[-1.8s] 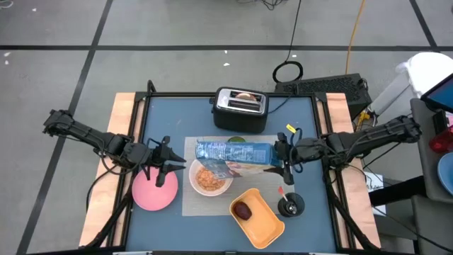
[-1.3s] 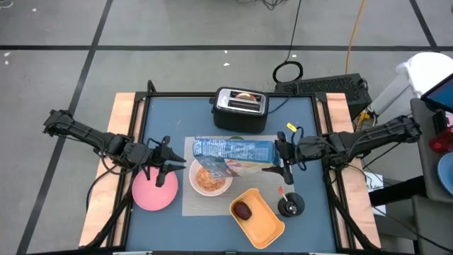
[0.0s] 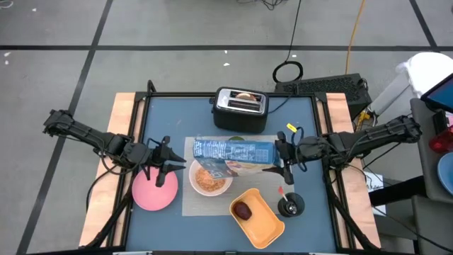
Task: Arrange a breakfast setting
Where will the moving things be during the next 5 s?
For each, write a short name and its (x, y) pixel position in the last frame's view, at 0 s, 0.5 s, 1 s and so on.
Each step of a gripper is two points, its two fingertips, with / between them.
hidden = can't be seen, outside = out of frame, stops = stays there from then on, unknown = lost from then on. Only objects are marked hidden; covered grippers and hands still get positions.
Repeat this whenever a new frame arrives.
blue cereal box: (235, 157) (235, 158) (236, 159) (235, 158) (235, 158) (235, 157) (235, 158) (235, 160) (235, 160) (238, 157) (245, 151)

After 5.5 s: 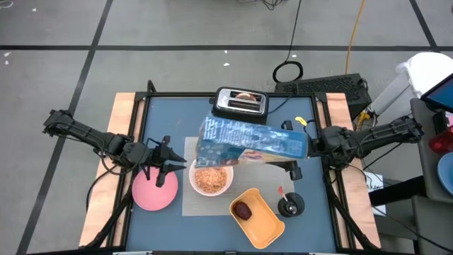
blue cereal box: (251, 144) (255, 140) (254, 140) (263, 141) (260, 142) (260, 142) (258, 143) (255, 144) (253, 142) (246, 138) (238, 143)
robot's left gripper: (187, 162)/(186, 168) (192, 160)/(191, 166) (203, 161)/(202, 167) (215, 156)/(215, 162) (216, 149)/(217, 155) (216, 147)/(217, 156) (213, 136)/(215, 158) (218, 133)/(220, 157) (239, 140)/(239, 165) (239, 143)/(238, 169) (236, 139)/(235, 165)
robot's right gripper: (266, 158)/(263, 142) (266, 153)/(265, 134) (257, 156)/(257, 137) (260, 159)/(260, 140) (260, 159)/(260, 140) (260, 159)/(260, 140) (260, 160)/(259, 140) (257, 160)/(256, 141) (256, 161)/(256, 141) (249, 158)/(249, 140) (244, 160)/(244, 142)

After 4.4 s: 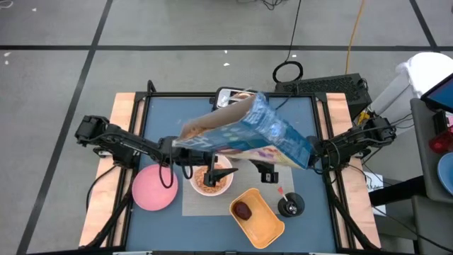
blue cereal box: (248, 136) (239, 144) (237, 142) (236, 140) (235, 138) (235, 136) (234, 130) (220, 114) (205, 88) (199, 75) (194, 76)
robot's left gripper: (239, 144)/(238, 170) (237, 140)/(236, 166) (236, 138)/(234, 164) (236, 138)/(234, 164) (235, 142)/(235, 159) (235, 141)/(235, 159) (233, 138)/(233, 156) (223, 126)/(224, 144) (203, 99)/(212, 113) (193, 90)/(206, 100) (190, 93)/(201, 98)
robot's right gripper: (251, 157)/(251, 138) (244, 161)/(245, 143) (242, 160)/(243, 142) (239, 159)/(240, 141) (239, 159)/(240, 141) (238, 161)/(239, 140) (235, 154)/(241, 130) (247, 153)/(252, 130) (256, 153)/(259, 130) stops

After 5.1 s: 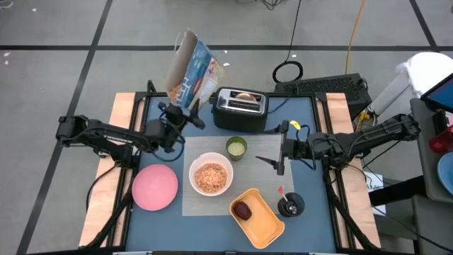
blue cereal box: (193, 76) (180, 84) (179, 98) (179, 101) (178, 102) (178, 102) stops
robot's left gripper: (188, 94)/(198, 99) (176, 105)/(186, 108) (171, 116)/(181, 119) (170, 120)/(180, 123) (170, 120)/(180, 124) (168, 119)/(181, 123) (166, 118)/(182, 123) (166, 117)/(182, 123) (163, 113)/(180, 118) (159, 106)/(176, 111) (154, 99)/(171, 105)

